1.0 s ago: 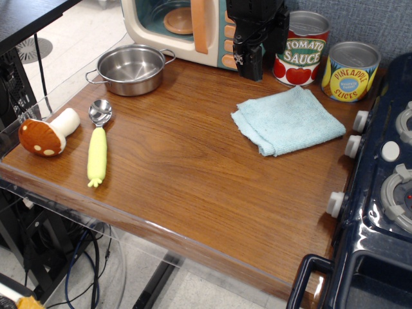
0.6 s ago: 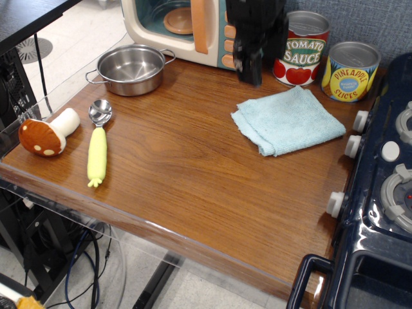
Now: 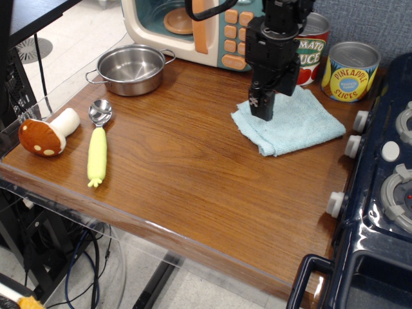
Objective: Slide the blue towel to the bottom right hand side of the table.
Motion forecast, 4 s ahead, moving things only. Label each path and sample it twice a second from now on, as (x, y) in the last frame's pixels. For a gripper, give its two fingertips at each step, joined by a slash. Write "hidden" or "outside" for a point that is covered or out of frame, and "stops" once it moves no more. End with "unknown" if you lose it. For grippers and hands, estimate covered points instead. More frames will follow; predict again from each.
light blue folded towel: (287, 122) (287, 122) (286, 123) (279, 141) (264, 174) (244, 206) (244, 210) (243, 214) (243, 215)
black robot gripper: (265, 119)/(288, 95) (273, 131)/(295, 107) (273, 140)/(295, 117) (264, 158)/(288, 134) (246, 194)/(274, 167) (222, 223)/(256, 194) (223, 210)/(259, 178) (223, 196)/(262, 162) (222, 191)/(261, 153)

